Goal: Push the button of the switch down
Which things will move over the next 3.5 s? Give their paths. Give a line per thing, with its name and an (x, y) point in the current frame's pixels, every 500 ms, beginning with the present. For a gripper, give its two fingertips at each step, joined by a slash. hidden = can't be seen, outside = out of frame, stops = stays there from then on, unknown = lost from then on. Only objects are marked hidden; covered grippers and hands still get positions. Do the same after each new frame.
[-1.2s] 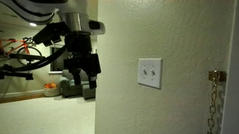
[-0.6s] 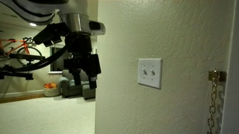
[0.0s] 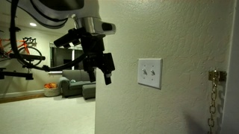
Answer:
black robot gripper: (93, 82)/(108, 84) (110, 76)/(122, 79) (124, 73)/(131, 74) (133, 70)/(136, 70) (138, 68)/(140, 68) (140, 71)/(142, 71) (137, 77)/(139, 77) (134, 82)/(136, 82)

